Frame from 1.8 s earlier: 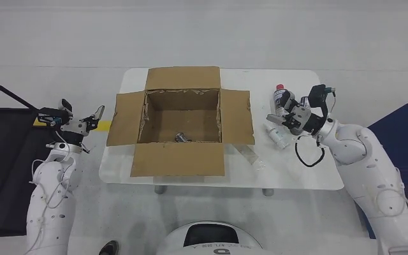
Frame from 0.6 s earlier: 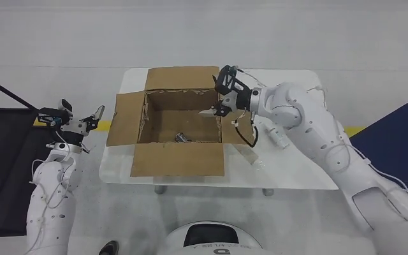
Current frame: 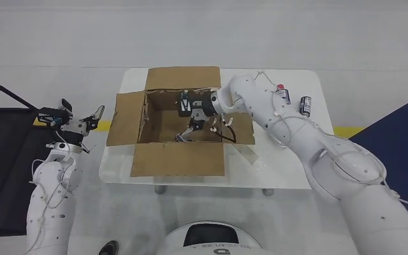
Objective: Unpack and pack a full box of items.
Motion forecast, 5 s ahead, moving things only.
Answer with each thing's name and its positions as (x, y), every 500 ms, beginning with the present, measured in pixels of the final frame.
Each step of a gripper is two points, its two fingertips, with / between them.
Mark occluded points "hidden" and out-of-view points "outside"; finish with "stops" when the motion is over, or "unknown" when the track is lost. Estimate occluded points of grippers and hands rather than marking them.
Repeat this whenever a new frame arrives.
silver metal cylinder: (182, 139) (182, 139) (182, 139) (182, 139) (181, 141) (181, 142) (178, 135) (174, 123) (173, 120) stops
robot's right gripper: (182, 137)/(178, 104) (180, 136)/(179, 110) (180, 136)/(179, 109) (181, 140)/(181, 108) (179, 154)/(177, 124) (181, 153)/(180, 131) (175, 142)/(176, 129) (168, 119)/(168, 118) (170, 128)/(173, 109) (170, 124)/(173, 113) (164, 117)/(166, 103)

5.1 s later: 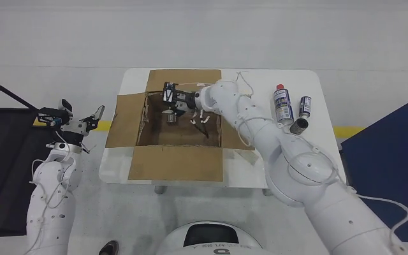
robot's left gripper: (63, 101)/(105, 108) (63, 101)/(105, 108) (64, 91)/(109, 106) (105, 80)/(139, 112) (124, 77)/(149, 113) (165, 107)/(167, 137) (165, 105)/(162, 140) (164, 101)/(163, 135) (172, 106)/(171, 137) (180, 115)/(176, 145) (176, 107)/(175, 138)
robot's right gripper: (163, 113)/(166, 97) (175, 106)/(177, 82) (197, 99)/(211, 63) (237, 94)/(261, 64) stops

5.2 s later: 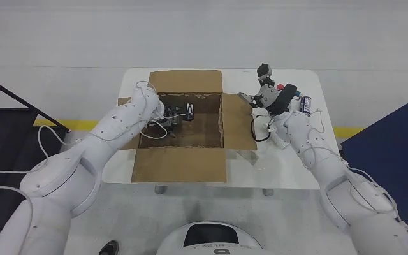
silver metal cylinder: (173, 118) (178, 115) (177, 111) (174, 108) (177, 106) (180, 103) (184, 103) (188, 105) (195, 102) (204, 102) (207, 103)
robot's left gripper: (176, 109)/(174, 139) (178, 106)/(177, 133) (180, 101)/(180, 115) (175, 102)/(177, 120) (174, 97)/(176, 114) (180, 90)/(185, 109) (180, 95)/(183, 114) (186, 96)/(188, 116) (194, 89)/(196, 109) (206, 93)/(207, 112) (207, 93)/(208, 111)
robot's right gripper: (237, 94)/(261, 64) (237, 94)/(261, 64) (237, 94)/(261, 64) (237, 94)/(261, 64) (237, 94)/(261, 64) (222, 95)/(231, 71) (210, 102)/(214, 90) (208, 98)/(209, 97) (206, 103)/(202, 102) (203, 103)/(200, 103) (202, 105)/(199, 105)

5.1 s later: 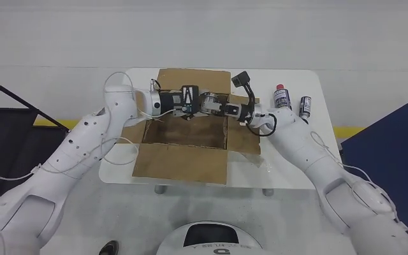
silver metal cylinder: (208, 103) (206, 103) (205, 103) (218, 95) (245, 81) (270, 82) (293, 88) (316, 94) (326, 107) (329, 123) (326, 122)
robot's left gripper: (208, 93)/(208, 112) (207, 92)/(208, 111) (203, 81)/(205, 119) (190, 76)/(196, 122) (140, 82)/(160, 125) stops
robot's right gripper: (203, 104)/(199, 105) (204, 101)/(202, 101) (202, 102)/(200, 103) (211, 94)/(208, 94) (246, 76)/(245, 74) (246, 79)/(245, 76) (292, 82)/(295, 78) (314, 92)/(320, 88) (310, 101)/(316, 97) (326, 121)/(332, 118) (321, 119)/(327, 116)

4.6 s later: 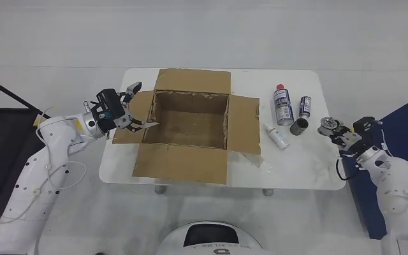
silver metal cylinder: (328, 126) (326, 120) (323, 122) (322, 124) (321, 125) (321, 125) (321, 125) (321, 125) (321, 125) (322, 122) (323, 117)
robot's left gripper: (140, 82)/(160, 125) (140, 82)/(160, 125) (140, 82)/(160, 125) (140, 82)/(160, 125) (140, 82)/(160, 125) (140, 82)/(160, 125) (140, 82)/(160, 125) (121, 84)/(146, 118) (99, 87)/(116, 107) stops
robot's right gripper: (323, 124)/(329, 121) (321, 118)/(328, 116) (319, 120)/(326, 118) (318, 122)/(324, 121) (313, 128)/(335, 122) (325, 132)/(350, 124) (327, 131)/(351, 123) (324, 131)/(348, 122) (316, 131)/(339, 121) (310, 128)/(333, 120) (316, 123)/(325, 121)

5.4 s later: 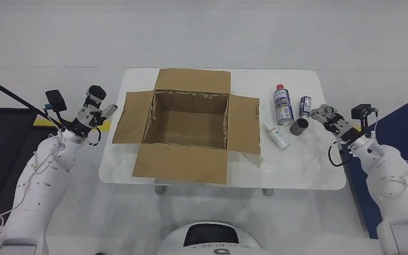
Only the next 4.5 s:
silver metal cylinder: (324, 113) (294, 104) (264, 96) (228, 101) (205, 104) (198, 111) (197, 115) (198, 119) (203, 124) (202, 124)
robot's right gripper: (316, 112)/(323, 108) (315, 108)/(321, 105) (252, 99)/(257, 90) (219, 106)/(223, 96) (197, 110)/(201, 101) (192, 116)/(197, 107) (195, 123)/(199, 114) (194, 126)/(201, 107) (198, 115)/(200, 99) (242, 123)/(248, 90)

